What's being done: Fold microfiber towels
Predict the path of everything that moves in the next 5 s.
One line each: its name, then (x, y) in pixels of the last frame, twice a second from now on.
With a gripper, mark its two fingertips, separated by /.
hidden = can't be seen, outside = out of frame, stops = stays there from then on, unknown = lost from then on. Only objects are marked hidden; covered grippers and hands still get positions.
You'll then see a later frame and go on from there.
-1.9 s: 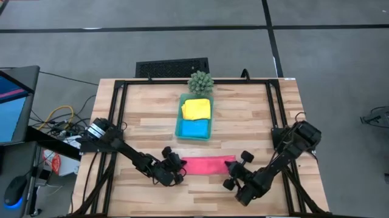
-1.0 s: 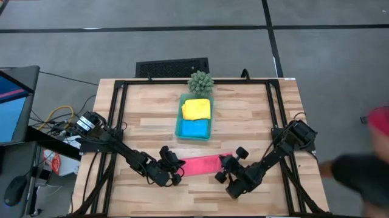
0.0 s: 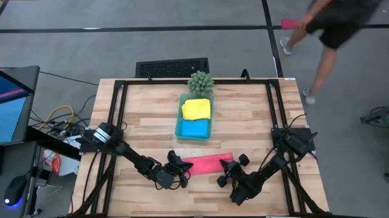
robot's left gripper: (193, 164)/(193, 164) (193, 165)/(193, 166) (193, 166)/(193, 166) (196, 164)/(196, 164) (204, 166)/(204, 166) (212, 164)/(212, 164) (209, 159)/(210, 159) (207, 158)/(207, 158) (207, 158)/(207, 158) (207, 158)/(207, 158) (205, 161)/(205, 161)
robot's right gripper: (220, 160)/(221, 159) (223, 160)/(223, 159) (227, 156)/(228, 156) (233, 155)/(234, 154) (239, 159)/(247, 156) (236, 163)/(245, 160) (236, 164)/(244, 161) (235, 164)/(240, 162) (236, 164)/(236, 164) (223, 165)/(223, 164) (210, 164)/(210, 164)

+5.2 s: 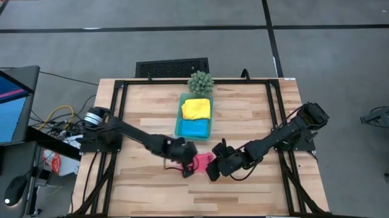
pink microfiber towel: (198, 162) (196, 162) (192, 163) (190, 163) (190, 165) (191, 166) stops
robot's left gripper: (195, 162)/(195, 162) (180, 167)/(180, 167) (183, 166)/(183, 166) (183, 166)/(183, 166) (183, 167)/(183, 167) (182, 169)/(182, 169) (182, 170)/(182, 170) (174, 166)/(174, 166) (190, 172)/(190, 172) stops
robot's right gripper: (208, 165)/(209, 165) (206, 162)/(206, 162) (196, 167)/(196, 166) (188, 167)/(188, 167) (186, 166)/(188, 163) (186, 167)/(190, 161) (198, 163)/(200, 161) (197, 163)/(199, 162) (197, 163)/(198, 161) (205, 162)/(208, 158) (197, 170)/(204, 164)

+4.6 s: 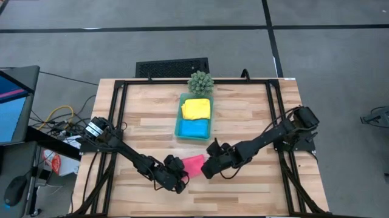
pink microfiber towel: (193, 167) (193, 167) (193, 167) (193, 167) (193, 167) (193, 167) (194, 167) (194, 167) (193, 169) (192, 151) (188, 125)
robot's left gripper: (188, 174)/(188, 174) (187, 174)/(187, 174) (187, 174)/(187, 174) (186, 175)/(186, 175) (186, 175)/(186, 175) (187, 174)/(187, 174) (187, 175)/(187, 175) (186, 176)/(186, 176) (185, 165)/(185, 165) (183, 168)/(183, 168) (175, 155)/(175, 155)
robot's right gripper: (204, 163)/(209, 158) (197, 170)/(205, 164) (203, 165)/(206, 162) (191, 170)/(197, 163) (196, 173)/(202, 167) (205, 157)/(213, 151) (200, 168)/(208, 163) (201, 168)/(202, 168) (202, 168)/(202, 168) (202, 158)/(202, 158) (191, 120)/(192, 120)

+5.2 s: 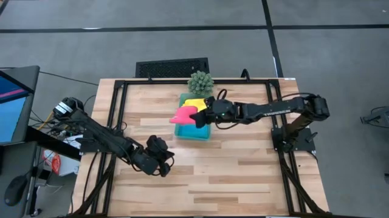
pink microfiber towel: (185, 116) (189, 120) (192, 124) (194, 127) stops
robot's left gripper: (174, 155)/(174, 155) (173, 153)/(173, 153) (172, 152)/(172, 152) (172, 152)/(172, 152) (174, 149)/(174, 149) (147, 107)/(147, 107) (130, 116)/(130, 116) (142, 140)/(142, 140) (148, 139)/(148, 139) stops
robot's right gripper: (191, 117)/(191, 117) (181, 120)/(181, 120) (195, 128)/(195, 128) (203, 128)/(206, 126) (204, 126)/(211, 121) (227, 106)/(230, 99) (249, 116)/(249, 107) (252, 128)/(249, 120) (248, 125)/(247, 118) (245, 129)/(245, 121) (245, 130)/(245, 121)

